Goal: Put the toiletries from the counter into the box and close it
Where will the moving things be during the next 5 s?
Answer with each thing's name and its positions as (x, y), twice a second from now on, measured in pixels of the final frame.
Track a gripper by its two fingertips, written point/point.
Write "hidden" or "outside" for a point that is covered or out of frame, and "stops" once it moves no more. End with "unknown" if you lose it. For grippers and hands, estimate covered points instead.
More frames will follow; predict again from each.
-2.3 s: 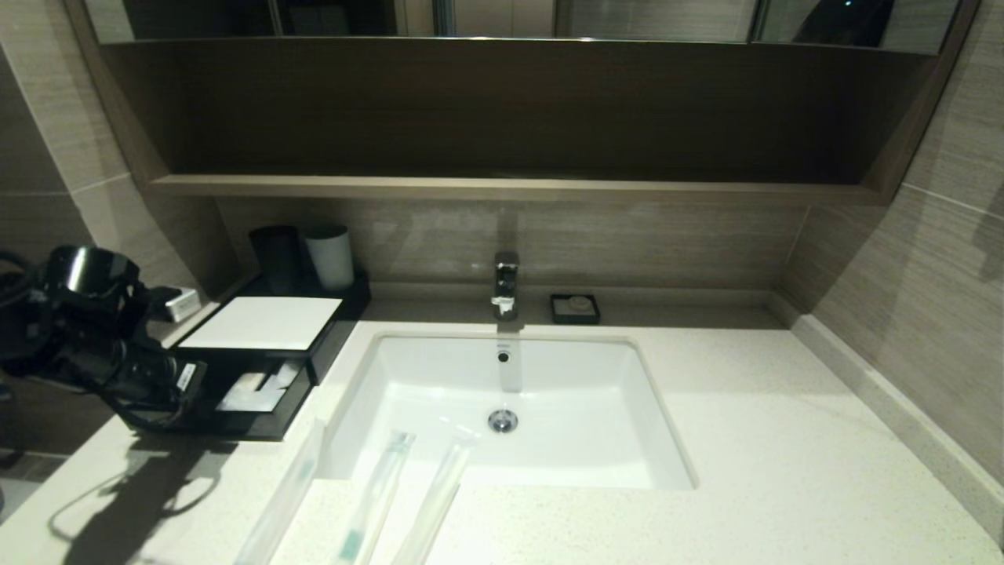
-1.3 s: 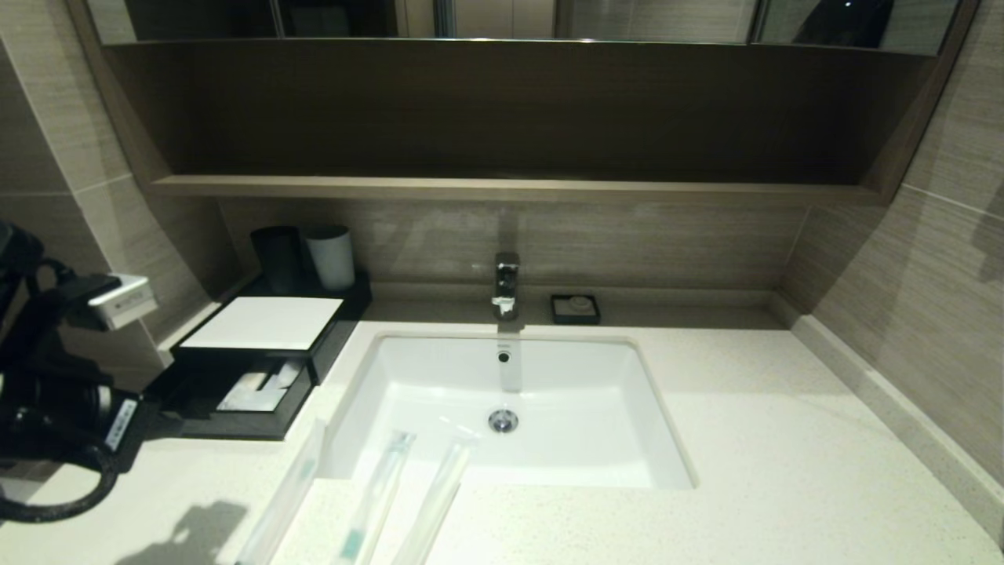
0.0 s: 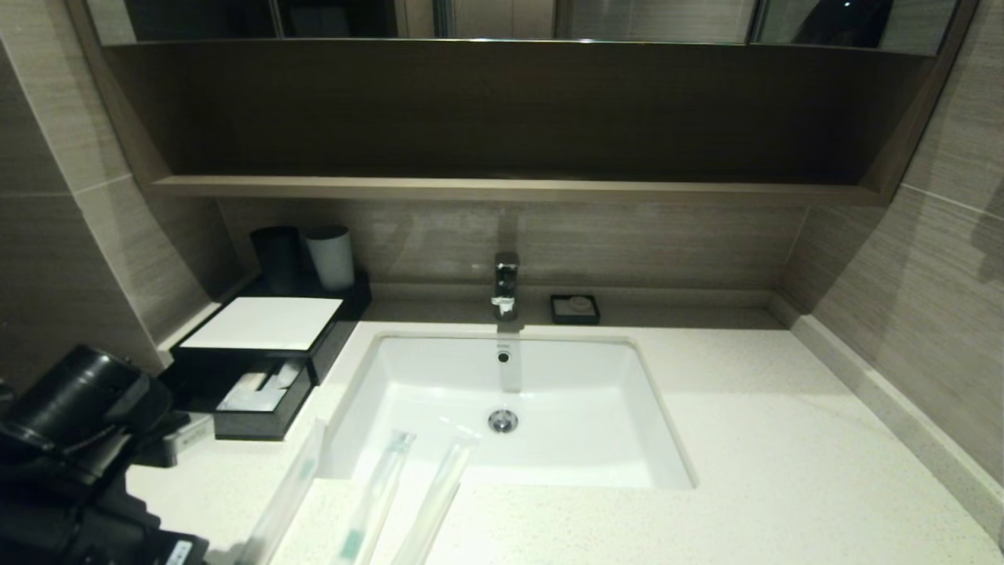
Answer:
robot's left gripper: outside outside outside outside outside outside (192, 563)/outside outside outside outside outside

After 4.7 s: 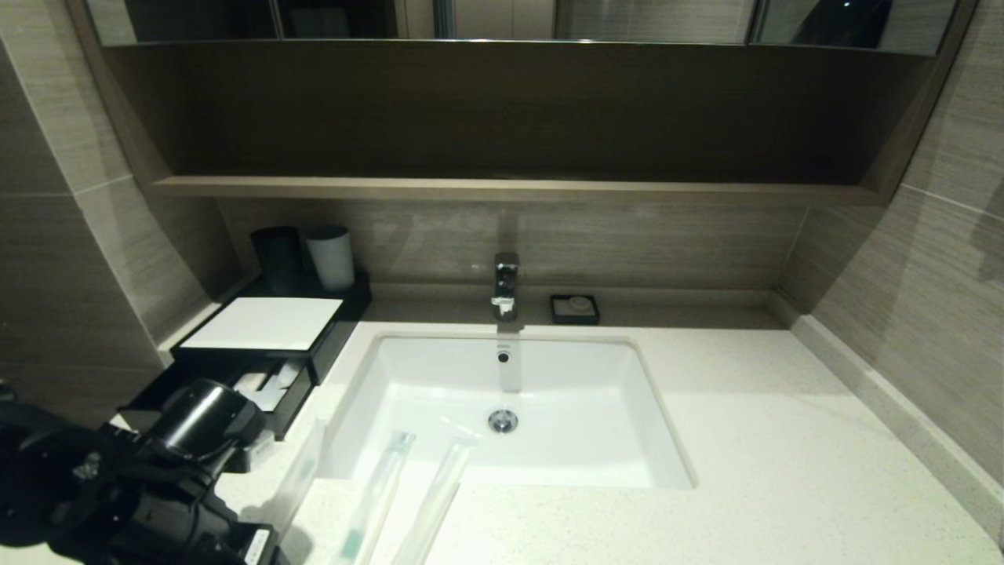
white wrapped toiletry packet: (282, 496) (287, 495) (284, 476) (216, 390) (172, 333) (164, 330) (145, 358) (129, 384) (132, 388) (149, 385) (151, 384)
robot's left gripper: outside outside (235, 547)/(245, 548) (186, 442)/(197, 443) (130, 388)/(143, 388) (139, 371)/(151, 372) (96, 396)/(108, 397) (67, 420)/(78, 422) (80, 420)/(91, 422) (107, 416)/(117, 418) (117, 421)/(126, 422)

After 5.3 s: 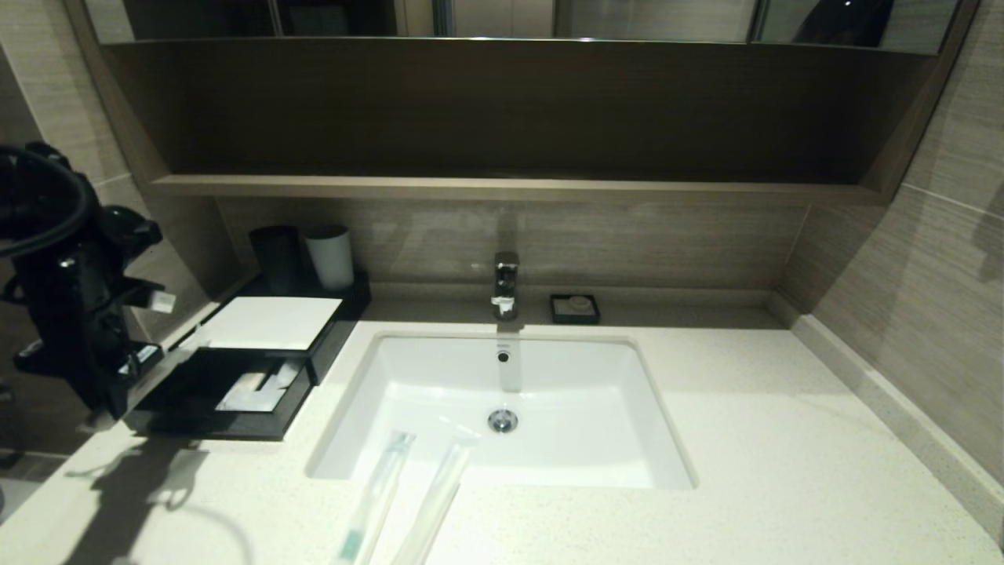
white wrapped toiletry packet: (144, 381) (126, 389) (129, 400) (141, 405) (151, 405) (160, 401) (166, 394) (172, 387) (184, 382) (195, 380) (200, 383)
robot's left gripper: (106, 415)/(115, 417) (77, 424)/(87, 425) (74, 436)/(83, 438) (96, 436)/(105, 438) (119, 429)/(127, 431) (133, 423)/(141, 424) (141, 415)/(149, 416) (150, 405)/(157, 406) (163, 397)/(170, 399) (173, 384)/(179, 385) (167, 379)/(196, 384)

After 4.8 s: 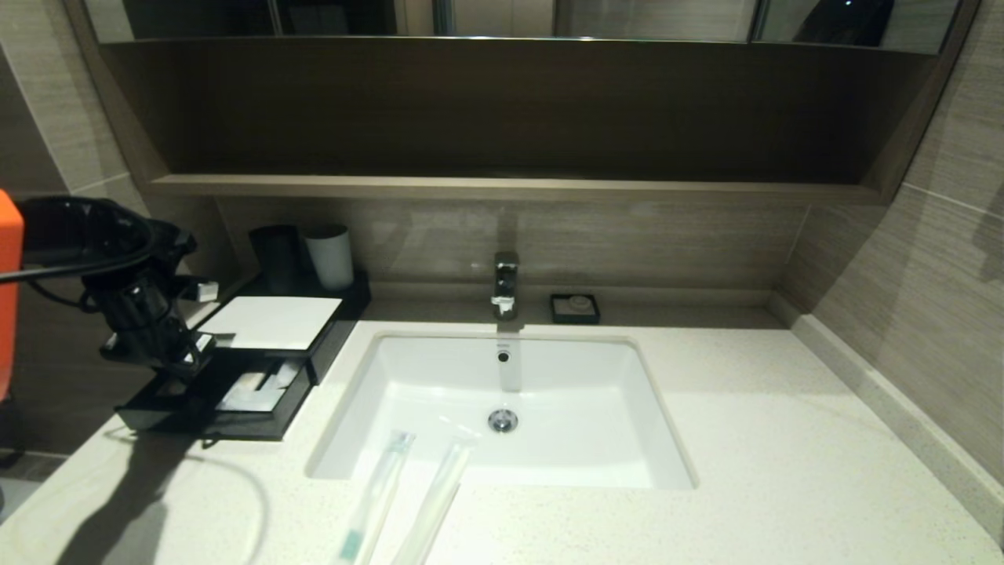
robot's left gripper: (177, 382)/(187, 384) (154, 375)/(204, 384) (129, 342)/(200, 352) (136, 353)/(172, 353) (197, 422)/(200, 422) (268, 499)/(271, 499) (277, 542)/(280, 542) (290, 540)/(292, 540) (290, 547)/(292, 548) (287, 560)/(289, 561) (308, 536)/(310, 537)

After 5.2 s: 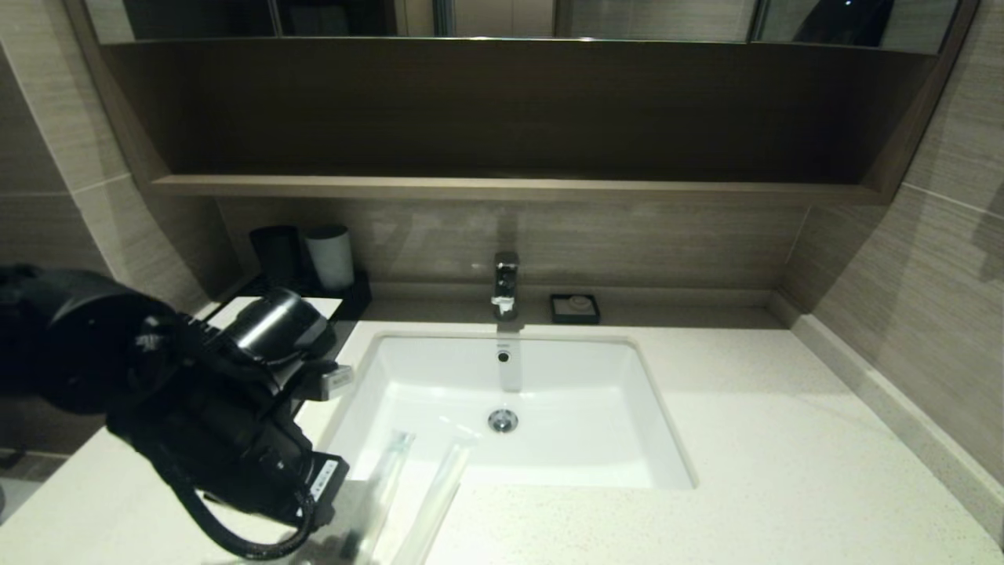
robot's left gripper: (323, 516)/(325, 517) (358, 491)/(360, 492) (379, 479)/(381, 479) (384, 475)/(386, 476) (366, 465)/(404, 469) (353, 466)/(417, 474) (344, 470)/(418, 480) (341, 473)/(419, 483) stops

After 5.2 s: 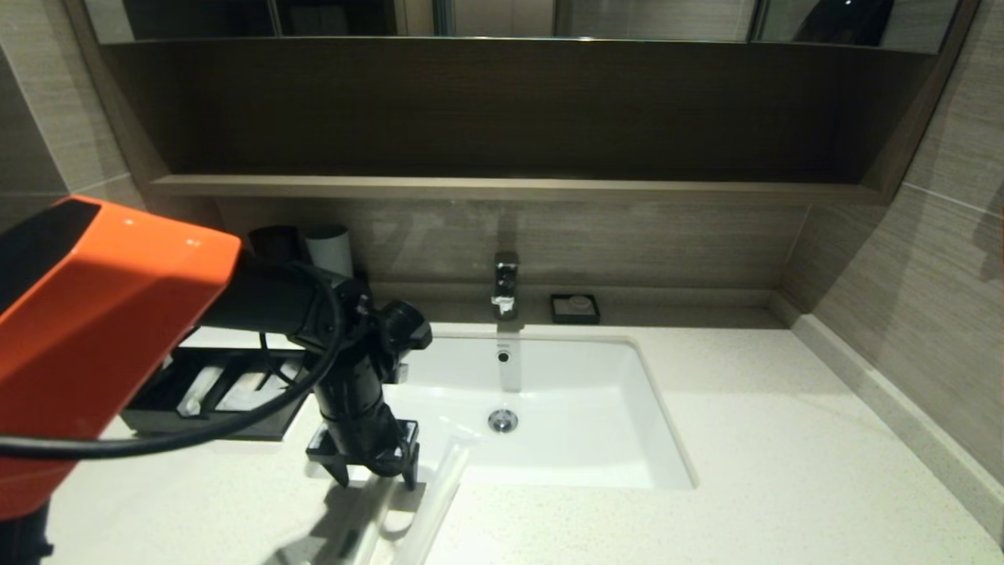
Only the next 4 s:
wrapped toothbrush with green label: (373, 504) (371, 505) (347, 499) (297, 477) (239, 452) (181, 427) (155, 415) stops
robot's left gripper: (345, 479)/(409, 488) (370, 482)/(378, 483) (359, 470)/(367, 472) (298, 420)/(307, 422) (212, 367)/(222, 368) (174, 360)/(183, 362) (172, 360)/(181, 361) (178, 367)/(187, 369) (182, 371)/(191, 373)

